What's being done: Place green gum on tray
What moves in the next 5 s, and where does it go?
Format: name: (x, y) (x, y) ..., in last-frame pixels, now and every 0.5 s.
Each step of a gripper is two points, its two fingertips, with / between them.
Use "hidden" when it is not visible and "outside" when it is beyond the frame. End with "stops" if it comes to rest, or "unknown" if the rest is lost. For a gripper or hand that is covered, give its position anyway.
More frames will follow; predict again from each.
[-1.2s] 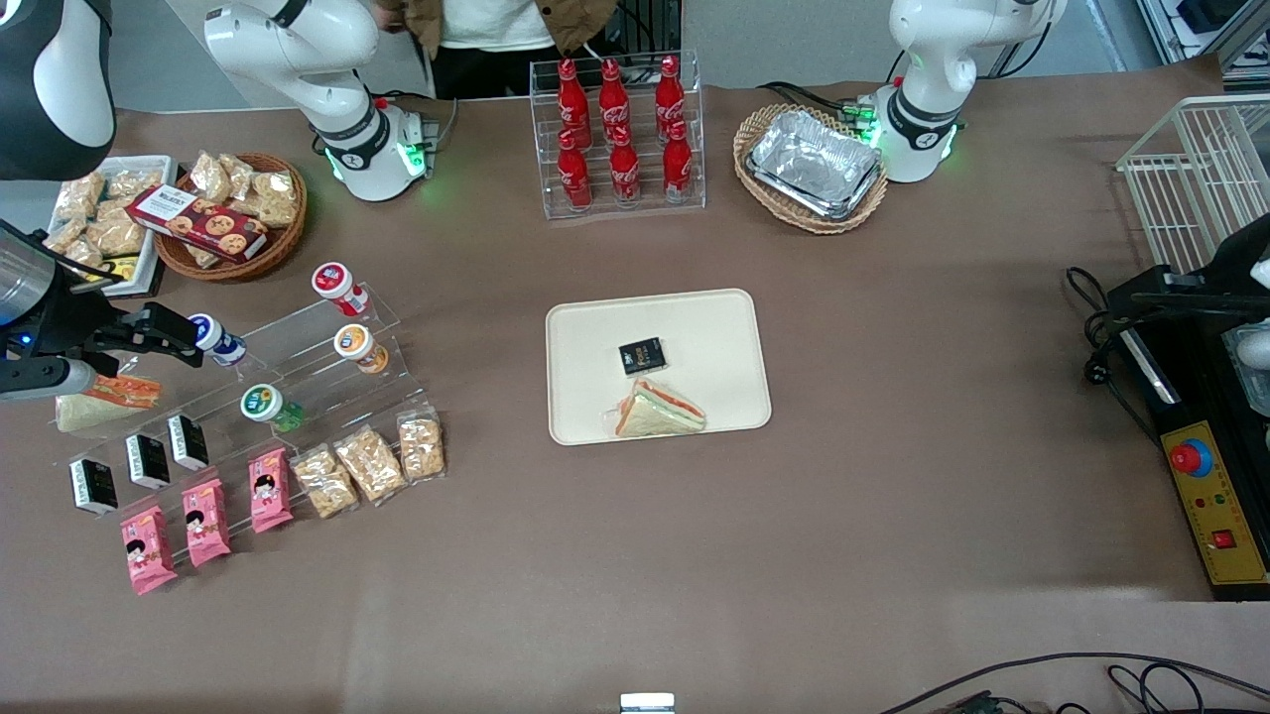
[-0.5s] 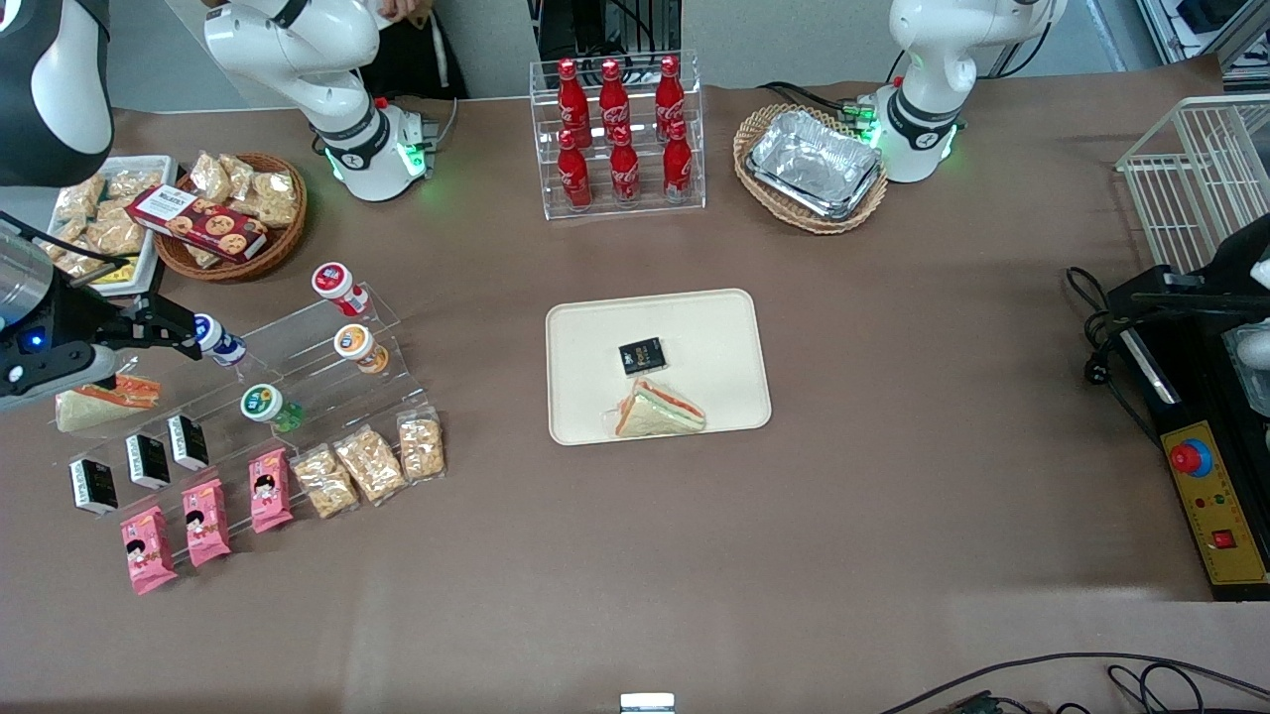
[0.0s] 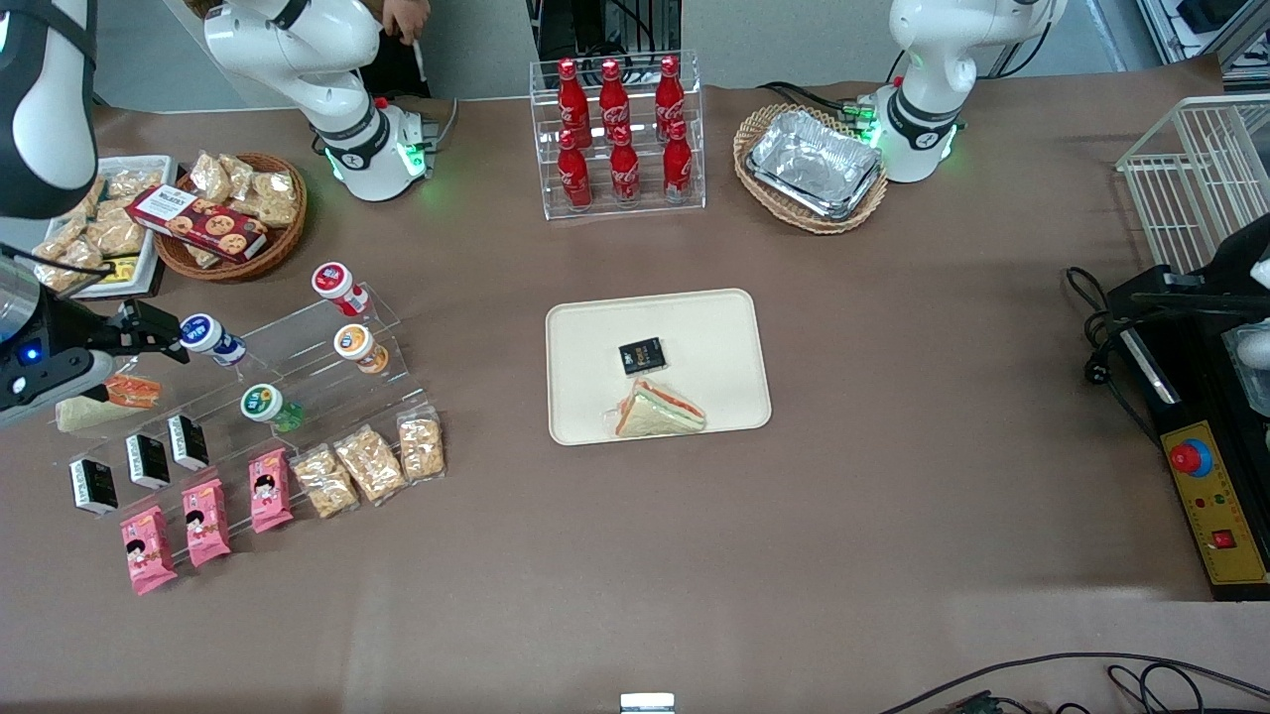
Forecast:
green gum bottle: (270, 409) (270, 409) (270, 409) (270, 409) (270, 409) (270, 409) (270, 409) (236, 408) (190, 383) (309, 334) (464, 309)
gripper: (112, 393)/(184, 358) (167, 406)/(229, 377) (223, 406)/(279, 381) (242, 401)/(295, 377) (245, 404)/(298, 381) (256, 409)/(296, 392) (264, 409)/(292, 397) (224, 407)/(252, 394) (156, 382)/(189, 367) (285, 335)/(320, 326) (455, 288)/(487, 287)

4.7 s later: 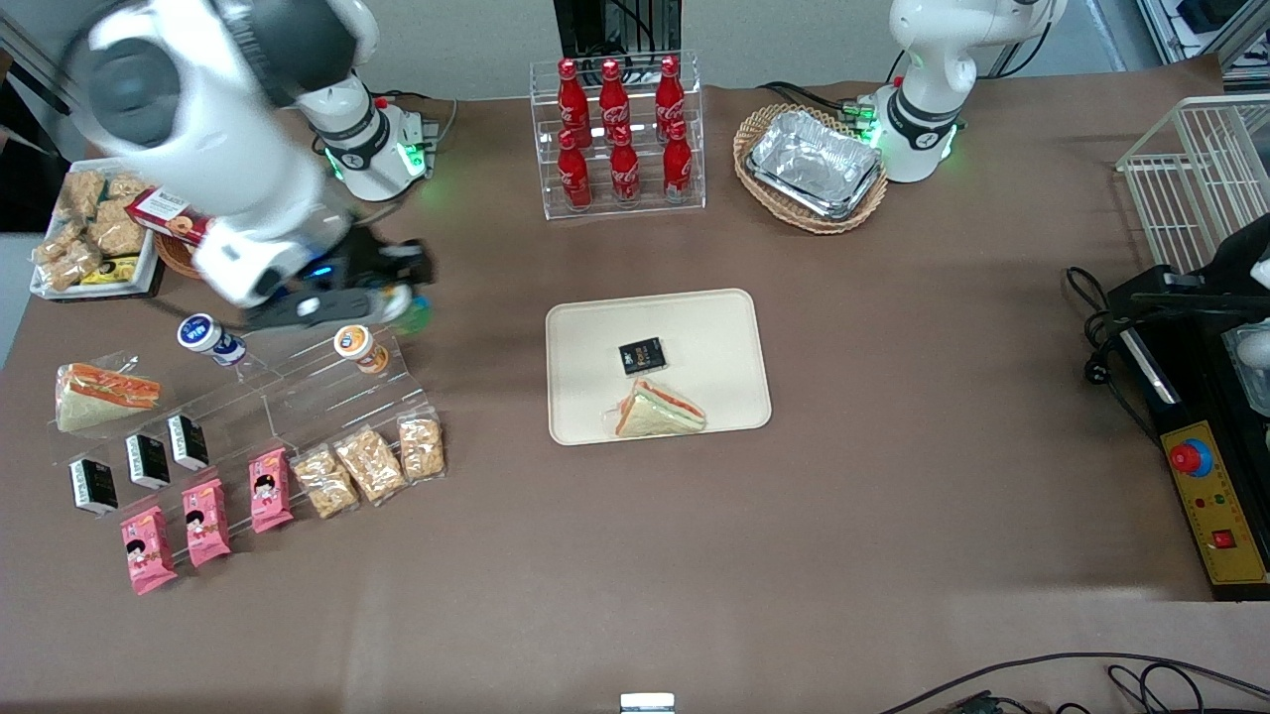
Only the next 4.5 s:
green gum bottle: (401, 307) (513, 309) (541, 312) (562, 316) (570, 319) stops
gripper: (382, 296)/(416, 292) (502, 293)/(532, 294) (550, 291)/(575, 294) (556, 306)/(580, 311) (563, 313)/(587, 318) (556, 306)/(601, 317) (557, 314)/(605, 324) (542, 299)/(602, 308) (461, 307)/(534, 305) (282, 387)/(360, 369)

